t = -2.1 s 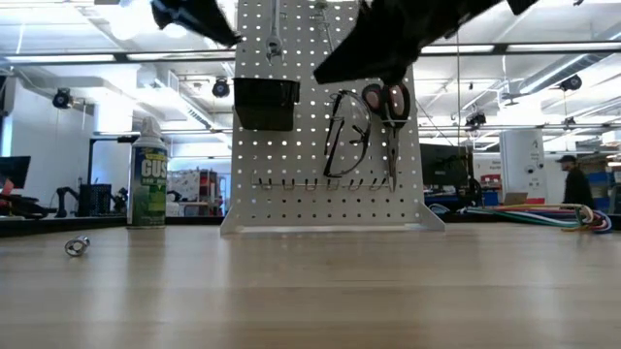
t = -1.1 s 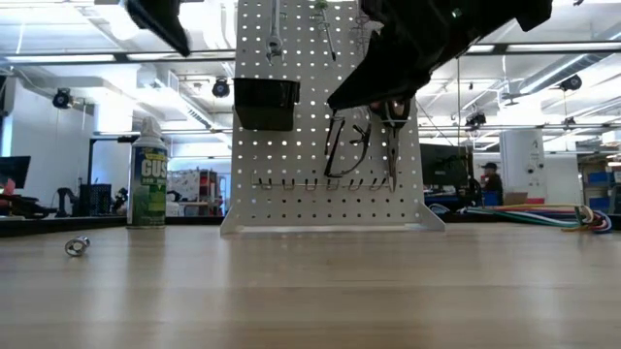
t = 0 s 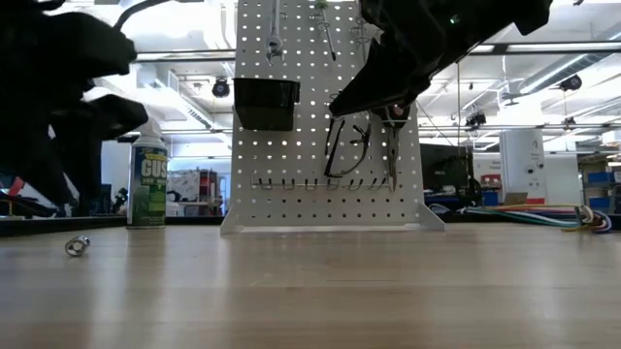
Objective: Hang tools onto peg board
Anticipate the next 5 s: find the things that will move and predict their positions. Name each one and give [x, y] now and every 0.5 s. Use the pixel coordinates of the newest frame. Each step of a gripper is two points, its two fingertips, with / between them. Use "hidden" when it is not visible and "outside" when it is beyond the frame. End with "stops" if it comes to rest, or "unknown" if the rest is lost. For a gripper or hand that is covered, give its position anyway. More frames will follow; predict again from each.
small chrome socket: [78, 246] [78, 246] [85, 245] [141, 177] [241, 43] [258, 58] hidden hidden hidden hidden hidden
robot's left gripper: [93, 198]/[69, 201] [96, 226]/[69, 233] [86, 261]/[68, 268] [128, 212]/[124, 213] [245, 31]/[246, 31] [262, 54]/[263, 54] [259, 59]/[268, 56] [239, 28]/[247, 19] [100, 62]/[98, 46] outside outside
robot's right gripper: [332, 111]/[333, 112] [332, 110]/[333, 112] [332, 110]/[333, 111] [331, 109]/[332, 110] [332, 109]/[332, 111] [337, 118]/[338, 119] [338, 121]/[339, 122] [343, 127]/[344, 128] [343, 127]/[343, 128] [343, 128]/[343, 128] [356, 147]/[356, 147]

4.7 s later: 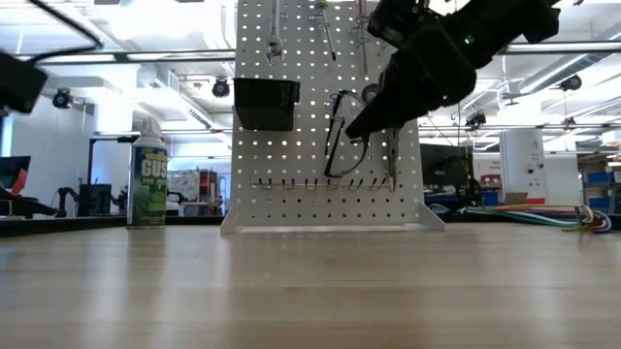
small chrome socket: hidden hidden hidden hidden [35, 238] [101, 237] [146, 206] [197, 131] [247, 55] hidden hidden
white pegboard with tools: [328, 116] [328, 116] [328, 116] [328, 116] [328, 116] [328, 116] [328, 116] [328, 116] [328, 116] [328, 116] [311, 116]
robot's left gripper: outside outside outside outside [2, 210]/outside [124, 233]/[95, 259] [112, 252]/[108, 254] [175, 152]/[174, 152] [239, 62]/[241, 61] [241, 64]/[251, 63] [186, 66]/[203, 59]
robot's right gripper: [348, 134]/[348, 134] [359, 151]/[359, 151] [354, 151]/[354, 151] [354, 152]/[354, 151] [355, 152]/[355, 152] [355, 153]/[355, 152] [363, 162]/[363, 161] [363, 161]/[363, 161] [365, 161]/[364, 161] [370, 165]/[370, 165] [370, 166]/[370, 166]

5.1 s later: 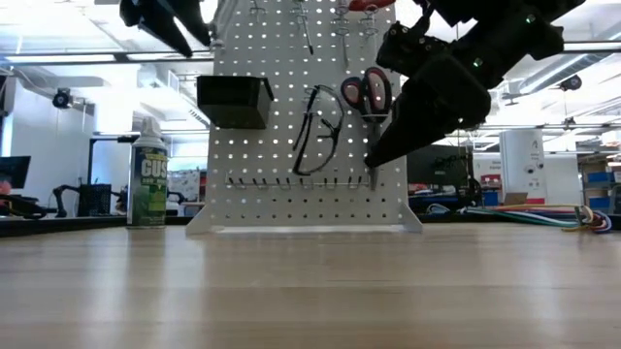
robot's left gripper: [188, 55]/[205, 45] [107, 70]/[118, 56] outside outside outside [62, 148]/[64, 148] [184, 21]/[186, 20] [210, 40]/[213, 39] [231, 47]/[235, 45] [168, 48]/[176, 41] [51, 49]/[38, 25]
robot's right gripper: [367, 164]/[367, 164] [368, 166]/[368, 166] [366, 165]/[366, 165] [367, 165]/[366, 165] [367, 165]/[366, 165] [362, 160]/[362, 160] [354, 156]/[354, 155] [347, 158]/[347, 158] [353, 165]/[353, 165] [365, 179]/[365, 179] [370, 180]/[369, 180]

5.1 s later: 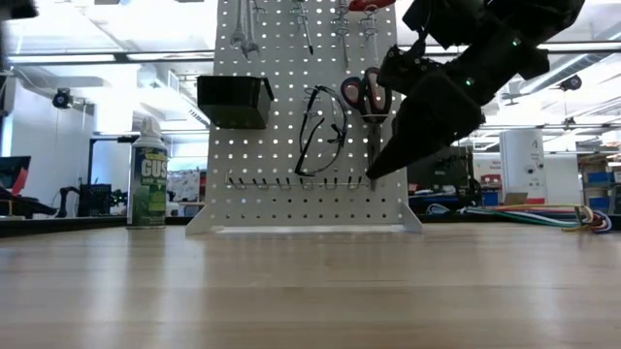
small chrome socket: hidden hidden hidden hidden hidden hidden [194, 63] [215, 48] hidden hidden hidden
robot's left gripper: [3, 66]/outside outside outside outside outside [143, 111]/[141, 114] [196, 55]/[200, 55] [219, 45]/[229, 43] [182, 39]/[187, 29] [53, 113]/[40, 104] outside
robot's right gripper: [369, 177]/[369, 177] [360, 147]/[360, 148] [360, 147]/[360, 148] [360, 147]/[360, 148] [360, 147]/[360, 148] [360, 147]/[360, 148] [361, 147]/[360, 148] [361, 148]/[360, 149] [370, 158]/[369, 159] [368, 156]/[367, 157] [361, 147]/[361, 148]

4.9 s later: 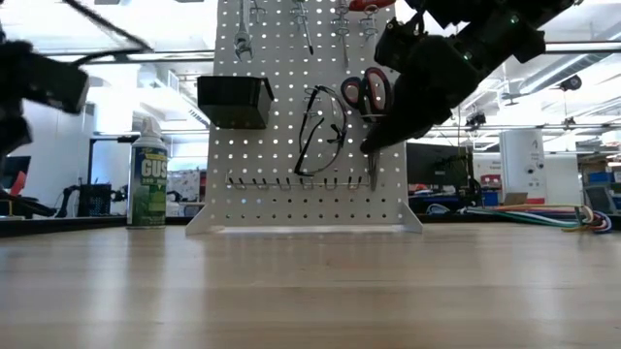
small chrome socket: hidden hidden hidden hidden [125, 89] [201, 29] hidden hidden hidden hidden hidden
robot's left gripper: outside outside outside outside [133, 94]/[133, 93] [205, 21]/[206, 20] [220, 50]/[222, 49] [220, 53]/[232, 42] outside outside outside
robot's right gripper: [363, 150]/[363, 151] [359, 143]/[358, 145] [359, 143]/[358, 144] [359, 144]/[359, 145] [359, 144]/[359, 145] [331, 117]/[331, 119] stops

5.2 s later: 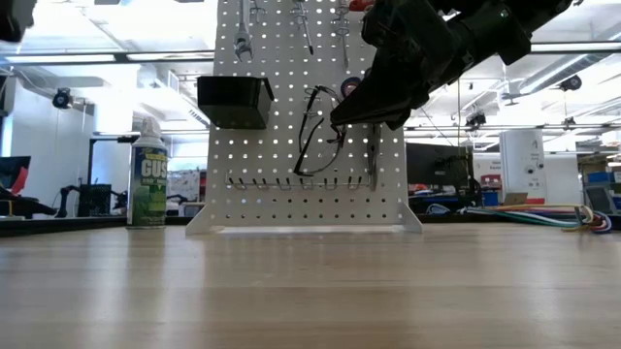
large chrome socket: hidden hidden hidden [64, 255] [166, 246] [178, 246] [179, 246] [177, 246] [175, 246] [188, 207] [201, 107]
robot's left gripper: outside outside outside [54, 201]/[13, 226] [158, 259]/[123, 286] [203, 234]/[191, 249] [195, 259]/[178, 279] [173, 228]/[149, 244] [175, 250]/[151, 266] [172, 274]/[168, 278] [192, 132]/[192, 132]
robot's right gripper: [333, 118]/[332, 120] [333, 118]/[332, 120] [333, 119]/[333, 121] [339, 128]/[339, 130] [363, 158]/[363, 159] stops

